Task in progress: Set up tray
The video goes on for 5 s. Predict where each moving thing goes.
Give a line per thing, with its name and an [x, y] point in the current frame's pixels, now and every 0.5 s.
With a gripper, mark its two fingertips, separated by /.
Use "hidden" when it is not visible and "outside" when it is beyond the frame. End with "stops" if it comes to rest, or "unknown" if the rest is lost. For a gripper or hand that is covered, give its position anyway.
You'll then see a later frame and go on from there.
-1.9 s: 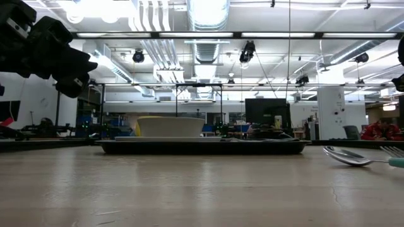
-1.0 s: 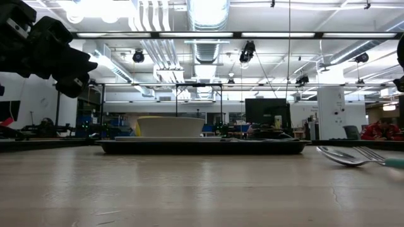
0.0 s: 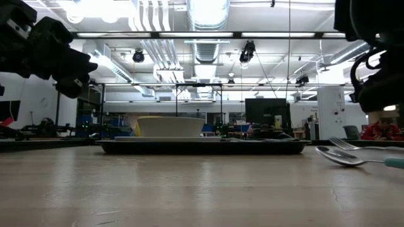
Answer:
metal fork: [377, 147] [373, 141] [316, 132] [274, 127] [264, 129] [263, 133] [266, 137] [264, 138] stops
robot's right gripper: outside outside [311, 129]/[313, 129] [266, 127]/[268, 127] [267, 128]/[269, 128] [266, 136]/[267, 136] [272, 144]/[274, 144] [268, 144]/[270, 145] [265, 145]/[275, 145] [258, 128]/[269, 130] [254, 115]/[263, 118]

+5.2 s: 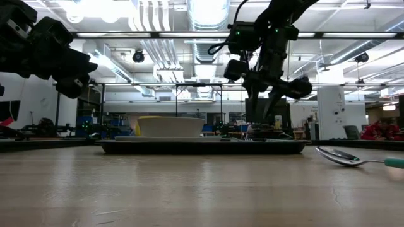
spoon with green handle: [376, 161] [376, 161] [376, 161] [376, 161] [376, 161] [376, 161] [376, 161] [378, 161] [376, 161] [332, 132] [297, 123]
robot's right gripper: [253, 115]/[263, 118] [261, 106]/[274, 110] [326, 87]/[345, 93] [381, 75]/[400, 83] [359, 80]/[373, 90] [371, 121]/[387, 125] [392, 154]/outside outside outside [322, 139]/[325, 140] [242, 113]/[245, 114]

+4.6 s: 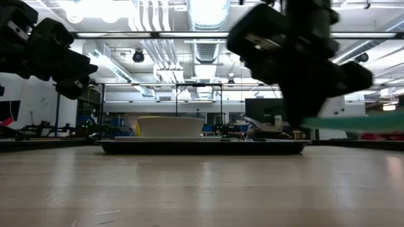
spoon with green handle: [321, 125] [291, 122] [260, 120] [244, 122] [247, 132] [249, 138] [248, 137] [248, 137] [246, 139] stops
robot's right gripper: [299, 128]/[302, 129] [236, 114]/[239, 115] [234, 119]/[236, 119] [241, 122]/[242, 123] [245, 136]/[247, 137] [247, 141]/[248, 141] [246, 140]/[247, 141] [246, 141]/[248, 141] [244, 141]/[250, 142] [241, 139]/[248, 141] [240, 138]/[246, 140]

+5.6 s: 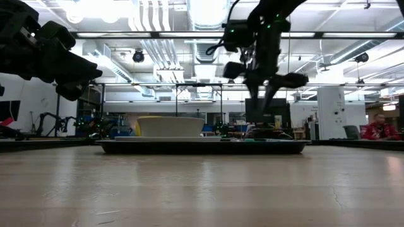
robot's right gripper: [255, 111]/[262, 112] [280, 104]/[286, 104] [297, 102]/[303, 101] [306, 99]/[311, 98] [331, 92]/[338, 91] [402, 90]/outside outside outside outside outside outside

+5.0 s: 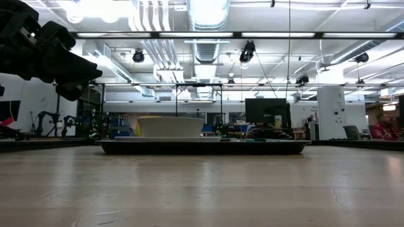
knife with pale handle: hidden hidden hidden hidden hidden [377, 119] [333, 107] [313, 110] [298, 115] [290, 121] [282, 127]
robot's right gripper: outside outside outside outside outside outside [328, 109]/[328, 109] [309, 106]/[310, 106] [293, 120]/[294, 120] [274, 128]/[275, 128] [275, 132]/[276, 132]

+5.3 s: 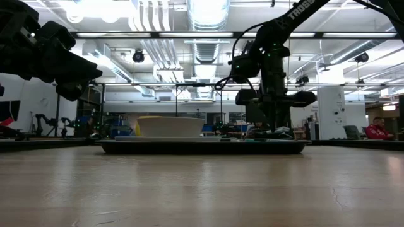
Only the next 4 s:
knife with pale handle: [277, 131] [278, 135] [277, 141] [276, 141] hidden hidden hidden hidden hidden
robot's right gripper: [276, 132]/[277, 132] [276, 135]/[277, 135] [281, 145]/[282, 145] [280, 145]/[280, 145] [275, 144]/[280, 145] [260, 134]/[268, 135] [240, 114]/[246, 116] [210, 87]/[214, 89] [209, 75]/[213, 78]

